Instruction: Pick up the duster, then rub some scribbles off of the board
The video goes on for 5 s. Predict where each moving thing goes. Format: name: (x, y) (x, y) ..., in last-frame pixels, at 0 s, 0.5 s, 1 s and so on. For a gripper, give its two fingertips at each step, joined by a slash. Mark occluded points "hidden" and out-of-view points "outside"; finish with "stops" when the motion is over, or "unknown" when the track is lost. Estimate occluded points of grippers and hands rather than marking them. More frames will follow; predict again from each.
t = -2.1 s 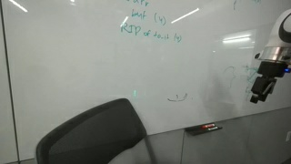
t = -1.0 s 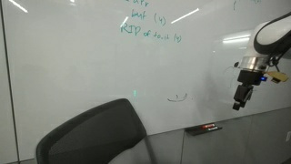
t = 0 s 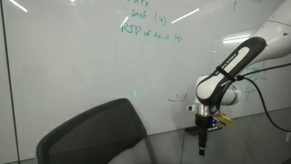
gripper: (203, 147)/(202, 154) (203, 156)/outside outside outside outside outside outside outside outside outside outside

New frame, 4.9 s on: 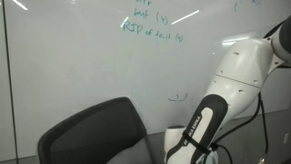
black duster: hidden hidden hidden hidden hidden (177, 126) (180, 108) (176, 102) (169, 102) (169, 103) (174, 103)
gripper: outside outside outside outside (184, 146)/(177, 154) (176, 117)/(170, 124) (179, 95)/(174, 103) (178, 98)/(174, 105) (169, 98)/(165, 104) (170, 100)/(166, 106) (176, 100)/(171, 105)

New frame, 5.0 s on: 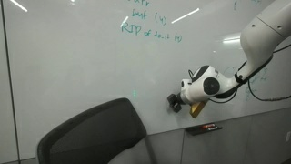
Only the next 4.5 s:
black duster: (174, 103) (178, 102) (183, 100) (185, 101) (186, 101) (189, 112) (183, 143) (176, 162) hidden hidden
gripper: (176, 100)/(171, 105) (180, 99)/(175, 104) (185, 98)/(179, 101) (188, 99)/(181, 101) (188, 99)/(181, 101) (192, 109)/(185, 113) (186, 138)/(179, 143) outside outside outside

